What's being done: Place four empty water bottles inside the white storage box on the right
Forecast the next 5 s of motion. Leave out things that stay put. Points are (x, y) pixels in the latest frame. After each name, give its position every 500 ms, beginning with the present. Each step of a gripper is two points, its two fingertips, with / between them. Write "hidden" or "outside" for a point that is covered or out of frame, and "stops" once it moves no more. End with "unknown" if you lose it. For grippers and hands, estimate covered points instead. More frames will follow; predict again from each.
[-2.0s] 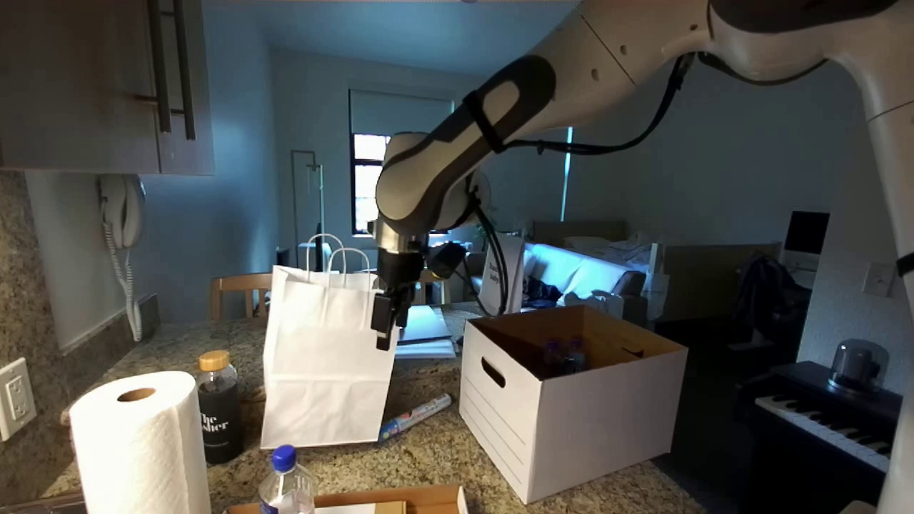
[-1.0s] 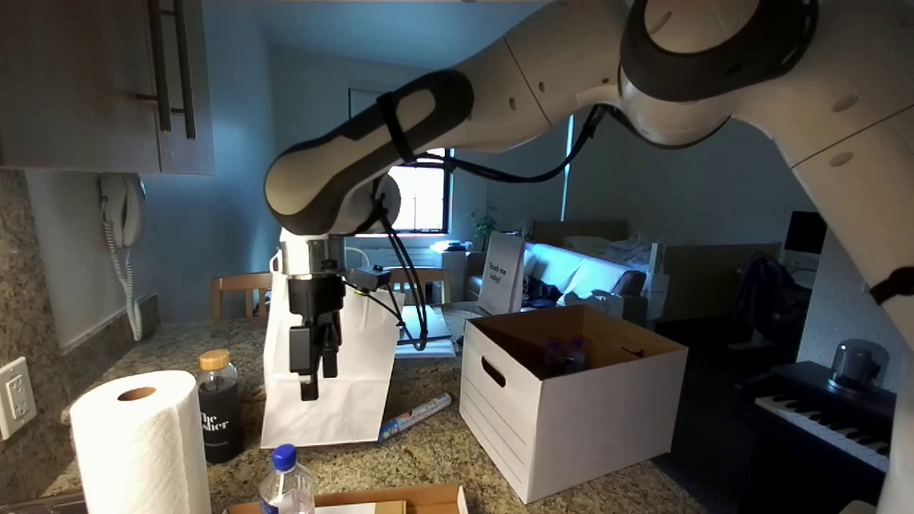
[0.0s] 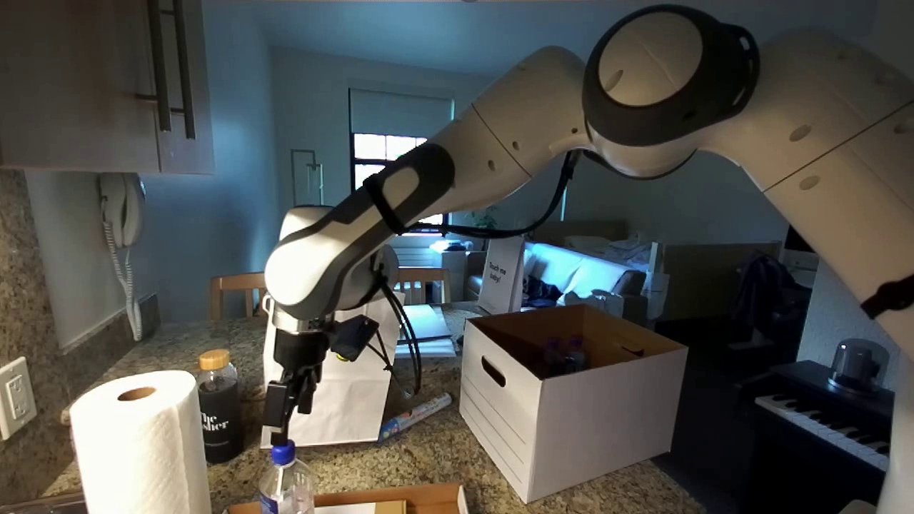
clear water bottle with blue cap: (290, 501) (291, 500) (290, 500) (288, 503) (285, 506) (280, 509) (270, 511) stops
gripper: (305, 413)/(281, 443) (308, 413)/(285, 444) (307, 418)/(287, 453) (288, 435)/(272, 478) (285, 428)/(269, 470) (273, 419)/(256, 462) (255, 406)/(236, 450) (275, 431)/(261, 478) (265, 450)/(257, 493) (278, 435)/(274, 469) (285, 447)/(278, 475)

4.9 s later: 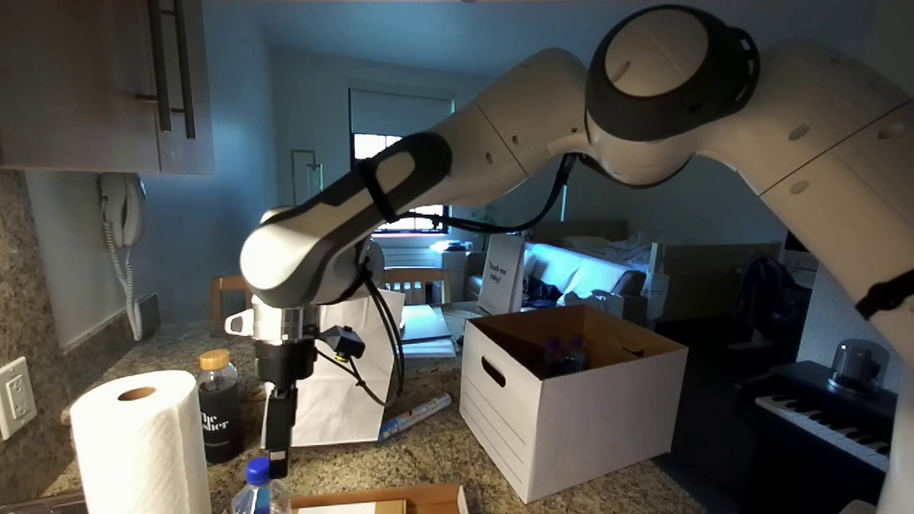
gripper: (286, 445)/(279, 474) (270, 453)/(255, 479) (259, 458)/(240, 484) (259, 459)/(248, 474) (263, 446)/(243, 470) (269, 445)/(248, 472) (276, 456)/(257, 485) (283, 464)/(266, 495) (282, 462)/(267, 497) (268, 462)/(251, 500) (266, 463)/(249, 501)

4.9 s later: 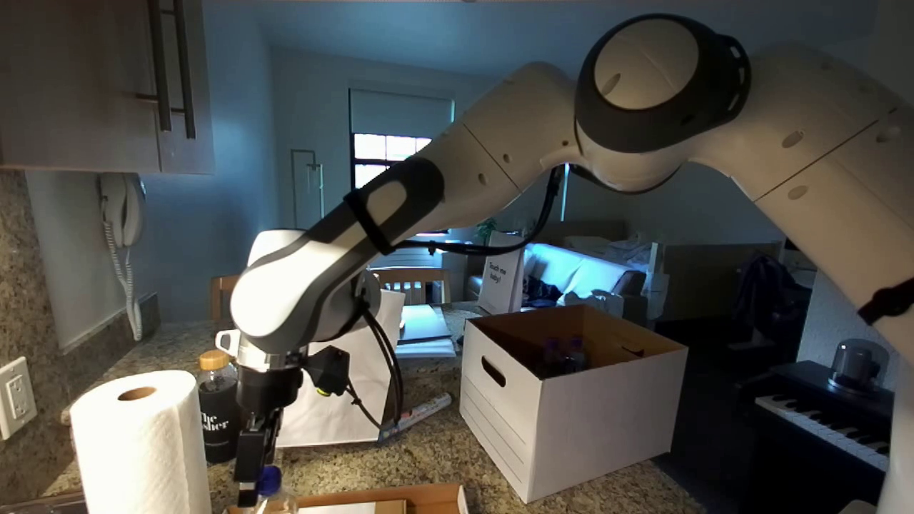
clear water bottle with blue cap: (271, 513) (272, 513) (284, 513) (292, 513) stops
gripper: (266, 463)/(249, 501) (269, 461)/(252, 499) (290, 448)/(276, 482) (325, 443)/(321, 472) (327, 448)/(325, 477) (294, 457)/(288, 491) (282, 481)/(278, 505) (278, 479)/(276, 490) (283, 466)/(278, 494) (289, 458)/(283, 491) (291, 472)/(289, 489)

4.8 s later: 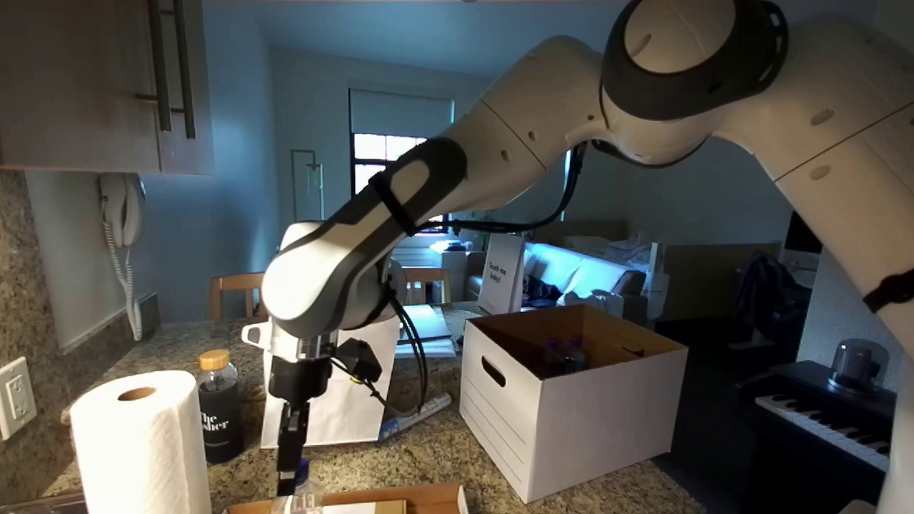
clear water bottle with blue cap: (299, 513) (297, 506) (293, 493) (301, 450) (331, 366) (375, 268) (423, 221) (466, 202) (506, 226) (519, 253) (522, 279)
gripper: (291, 468)/(287, 491) (291, 471)/(289, 484) (289, 460)/(286, 473) (289, 420)/(286, 433) (323, 327)/(319, 337) (378, 221)/(372, 226) (432, 177)/(425, 179) (477, 168)/(469, 168) (520, 192)/(512, 192) (532, 240)/(523, 240) (527, 257)/(518, 258)

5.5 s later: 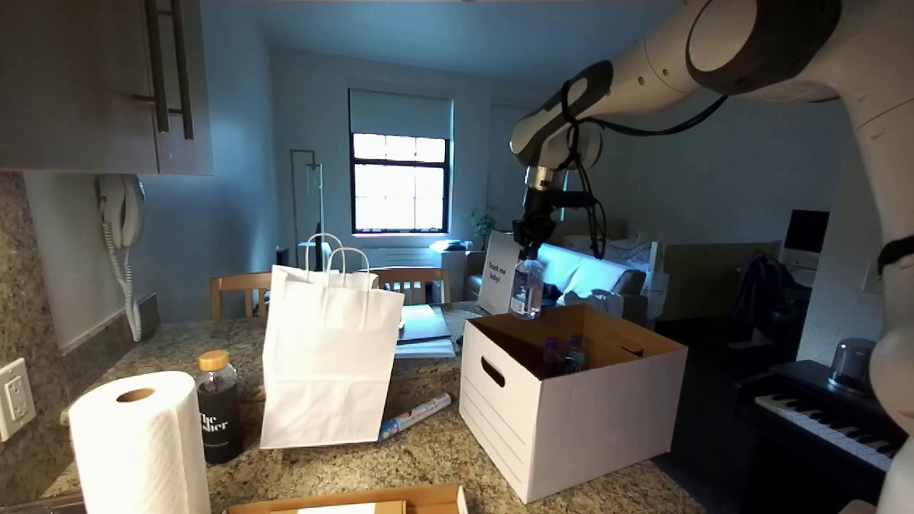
clear water bottle with blue cap: (527, 286) (545, 290) (541, 313) (521, 342) (513, 356) (513, 356) (508, 358) (502, 360) (493, 362) hidden hidden
white cardboard storage box: (568, 397) (568, 397) (568, 397) (568, 397) (568, 397) (568, 397) (568, 397) (566, 397) (562, 397) (551, 398) (546, 398)
gripper: (532, 258)/(524, 259) (552, 260)/(543, 261) (545, 283)/(536, 284) (523, 317)/(514, 319) (514, 328)/(505, 330) (514, 328)/(505, 330) (518, 329)/(509, 331) (505, 333)/(496, 334) (487, 333)/(478, 335) (475, 331)/(466, 333) (471, 323)/(452, 326)

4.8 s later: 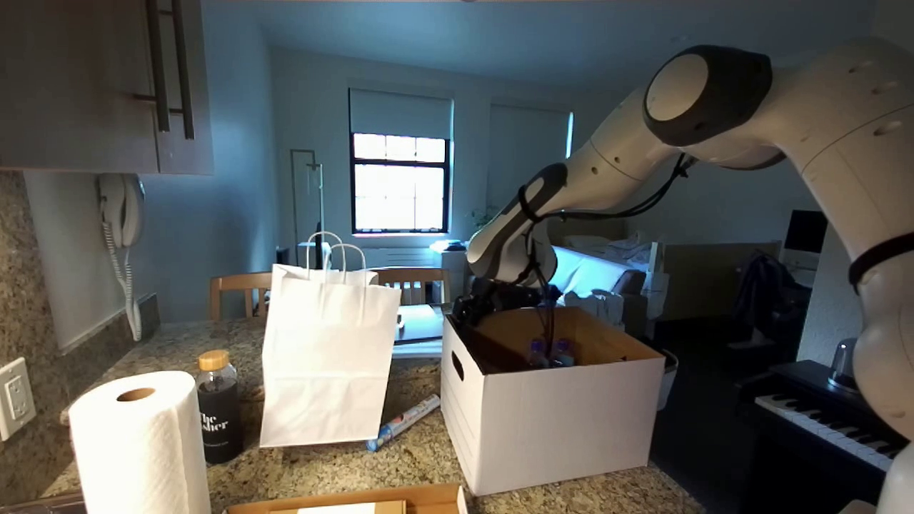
gripper: (472, 325)/(457, 328) (476, 320)/(451, 324) (472, 309)/(446, 312) (461, 254)/(434, 250) (435, 229)/(405, 228) (412, 251)/(381, 261) (415, 336)/(394, 362) (400, 396)/(388, 427) (374, 403)/(367, 433) (368, 402)/(362, 433) (362, 429)/(363, 472)

